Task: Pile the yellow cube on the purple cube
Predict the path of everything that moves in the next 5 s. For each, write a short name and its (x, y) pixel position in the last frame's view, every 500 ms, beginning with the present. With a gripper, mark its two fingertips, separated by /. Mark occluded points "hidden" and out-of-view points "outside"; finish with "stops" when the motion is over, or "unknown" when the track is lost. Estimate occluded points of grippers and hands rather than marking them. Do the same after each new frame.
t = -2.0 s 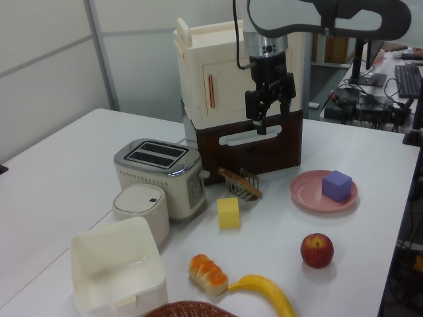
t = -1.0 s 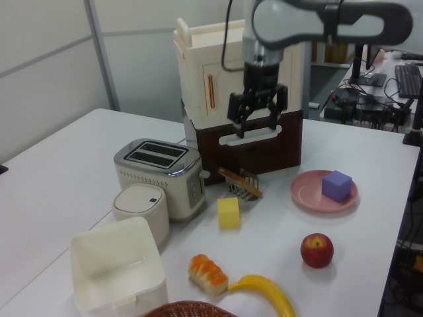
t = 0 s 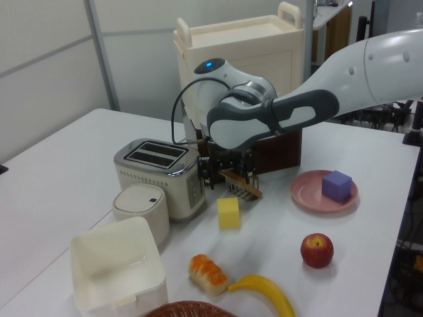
yellow cube: (229, 213) (229, 213) (229, 213) (229, 213) (229, 213) (229, 213) (231, 213) (236, 208) (256, 190) (290, 167) (321, 154)
gripper: (246, 182)/(214, 187) (250, 186)/(220, 192) (252, 191)/(223, 199) (244, 191)/(215, 198) (243, 196)/(214, 203) (243, 200)/(215, 208) (245, 204)/(216, 212) (240, 206)/(224, 212) (260, 185)/(245, 194) (298, 153)/(284, 164) (326, 146)/(314, 157)

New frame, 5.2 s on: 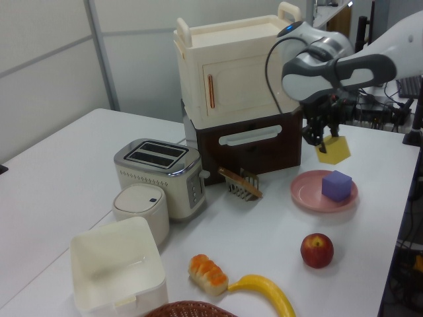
yellow cube: (332, 149) (327, 151) (333, 147) (337, 149) (339, 152) (338, 156) (335, 157) (334, 157) (334, 159) (334, 164) (334, 168)
gripper: (335, 141)/(324, 152) (333, 144)/(320, 152) (338, 139)/(324, 147) (346, 138)/(333, 146) (344, 146)/(332, 153) (344, 149)/(331, 156) (340, 148)/(328, 156) (339, 150)/(327, 157) (340, 150)/(327, 158) (337, 159)/(325, 167) (340, 160)/(328, 168)

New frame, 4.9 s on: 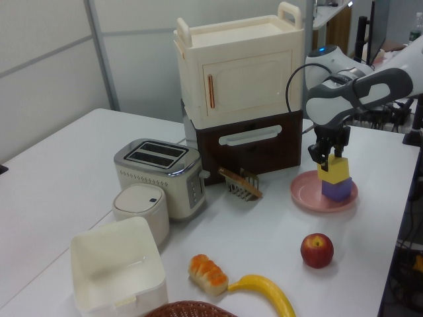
gripper: (338, 161)/(326, 169) (343, 158)/(332, 167) (345, 159)/(333, 168) (345, 159)/(333, 168) (345, 158)/(333, 167) (339, 154)/(327, 163) (338, 157)/(326, 166) (339, 159)/(328, 168) (344, 156)/(324, 171) (348, 147)/(327, 163) (332, 104)/(307, 118)

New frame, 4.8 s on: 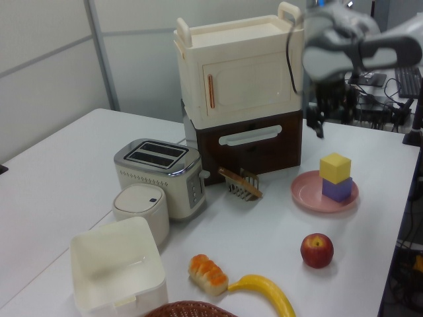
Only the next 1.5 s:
gripper: (345, 122)/(321, 136) (308, 111)/(286, 126) (288, 127)/(267, 142) (276, 124)/(254, 136)

